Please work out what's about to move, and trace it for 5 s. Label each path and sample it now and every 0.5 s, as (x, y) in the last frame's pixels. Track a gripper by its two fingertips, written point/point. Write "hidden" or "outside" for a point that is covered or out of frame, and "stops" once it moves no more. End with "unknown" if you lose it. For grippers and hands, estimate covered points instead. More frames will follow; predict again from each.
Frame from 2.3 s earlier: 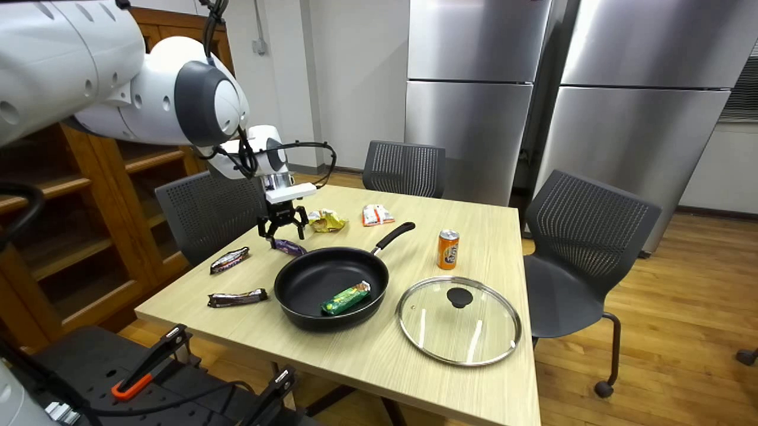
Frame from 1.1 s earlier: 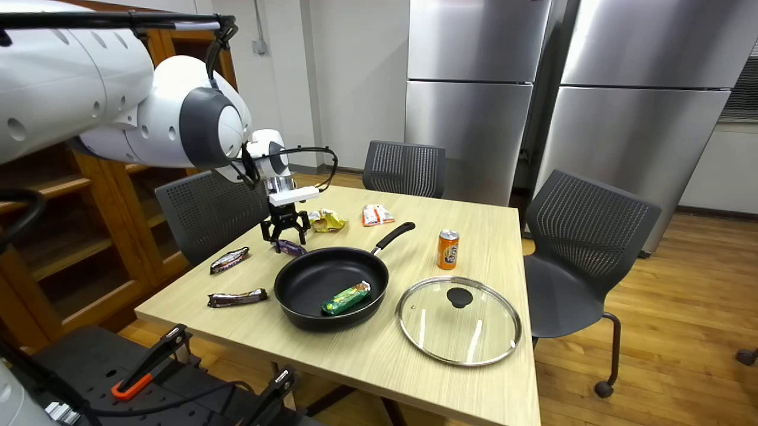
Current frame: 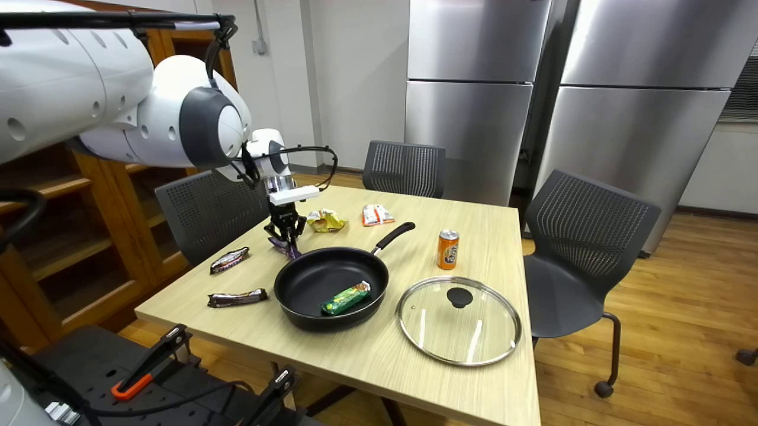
purple snack bar: (285, 247) (288, 234) (291, 221) (304, 222) (317, 226) (329, 236) (335, 242) (338, 245) (338, 247) (340, 258) (349, 278)
gripper: (295, 250)/(291, 251) (295, 238)/(292, 239) (301, 224)/(298, 225) (312, 219)/(308, 221) (326, 227)/(322, 228) (338, 239)/(335, 240) (343, 245)/(339, 246) (346, 248)/(343, 250) (346, 248)/(342, 249) (343, 258)/(339, 259) (353, 280)/(349, 282)

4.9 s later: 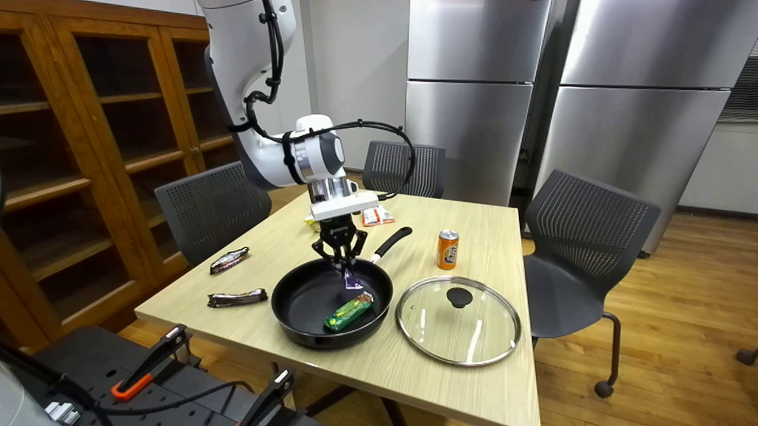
purple snack bar: (347, 273) (356, 289) (355, 293) stops
gripper: (351, 275)/(346, 276) (358, 289)/(353, 290) (365, 285)/(347, 290) (368, 263)/(335, 275) (354, 239)/(323, 252) (335, 220)/(306, 233) (315, 212)/(289, 225) (298, 212)/(272, 223) (282, 218)/(253, 225) (272, 224)/(242, 229) (273, 223)/(243, 229)

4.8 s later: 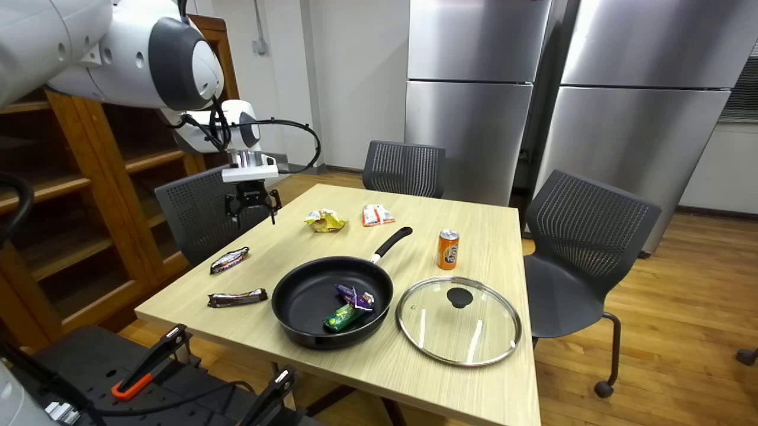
brown and silver candy bar: (230, 259) (230, 259) (230, 259) (230, 259) (230, 259) (229, 260) (226, 260) (223, 261) (223, 252) (229, 244) (245, 243)
gripper: (273, 223)/(243, 228) (270, 226)/(240, 229) (260, 235)/(231, 234) (250, 252)/(223, 247) (247, 259)/(223, 252) (243, 259)/(219, 251) (234, 260)/(222, 256) (228, 261)/(225, 260) (227, 254)/(224, 253) (233, 245)/(230, 244) (250, 244)/(247, 243)

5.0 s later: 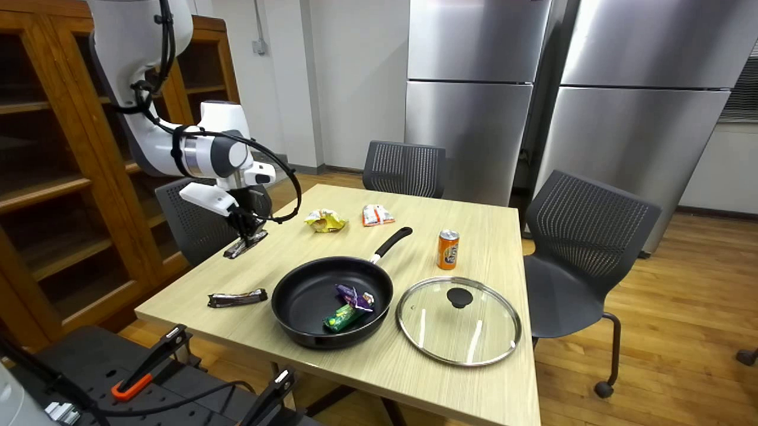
brown and silver candy bar: (245, 243) (267, 248) (290, 256) (310, 259) (324, 263) (329, 266) (331, 283) stops
gripper: (250, 244)/(247, 243) (271, 249)/(267, 248) (294, 257)/(291, 255) (314, 262)/(311, 261) (329, 265)/(327, 263) (333, 269)/(330, 267) (333, 276)/(326, 270) (328, 270)/(309, 255) (303, 256)/(279, 243) (278, 254)/(252, 243) (260, 267)/(236, 255)

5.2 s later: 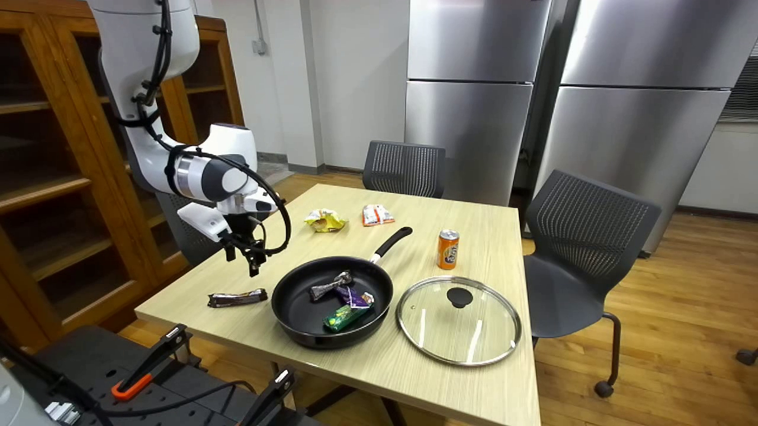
dark brown candy bar: (237, 298) (237, 298) (237, 298) (237, 298) (237, 294) (237, 289) (238, 284) (250, 272) (275, 264) (297, 264) (312, 267)
gripper: (255, 273)/(231, 260) (247, 290)/(228, 274) (244, 300)/(226, 282) (245, 305)/(229, 286) (245, 306)/(235, 293) (241, 299)/(238, 295) (243, 289)/(240, 286) (255, 276)/(252, 273) (280, 270)/(277, 267) (302, 270)/(299, 267) (321, 274)/(317, 271)

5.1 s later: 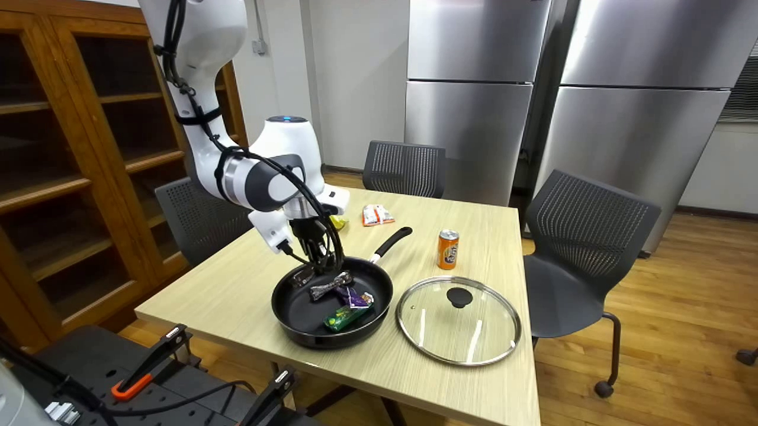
dark brown candy bar: (316, 267) (315, 273) (315, 303) stops
gripper: (322, 275)/(318, 272) (320, 280)/(316, 276) (325, 283)/(310, 269) (328, 280)/(309, 261) (334, 278)/(314, 259) (334, 279)/(314, 260) (349, 276)/(331, 257) (379, 274)/(361, 251) (411, 270)/(393, 246) (436, 271)/(419, 247) (452, 283)/(434, 258)

